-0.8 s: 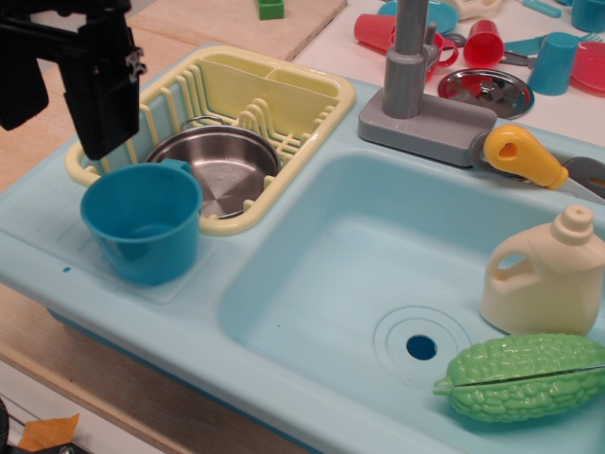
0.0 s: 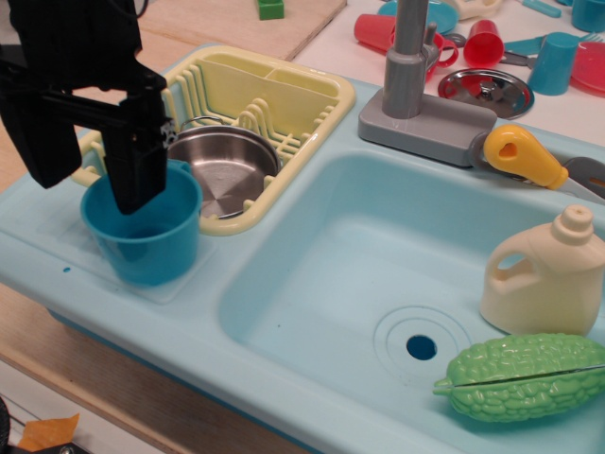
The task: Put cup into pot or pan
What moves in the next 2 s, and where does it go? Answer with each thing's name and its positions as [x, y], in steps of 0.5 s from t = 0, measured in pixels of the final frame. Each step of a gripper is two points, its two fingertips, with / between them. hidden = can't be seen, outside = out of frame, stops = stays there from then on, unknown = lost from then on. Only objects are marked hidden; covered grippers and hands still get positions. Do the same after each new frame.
blue plastic cup: [144, 222] [143, 222] [152, 187] [200, 116] [229, 162]
black robot gripper: [62, 179]/[132, 208] [82, 212]/[119, 220] [104, 197]/[121, 193] [159, 126]/[175, 123] [180, 120]/[199, 127]

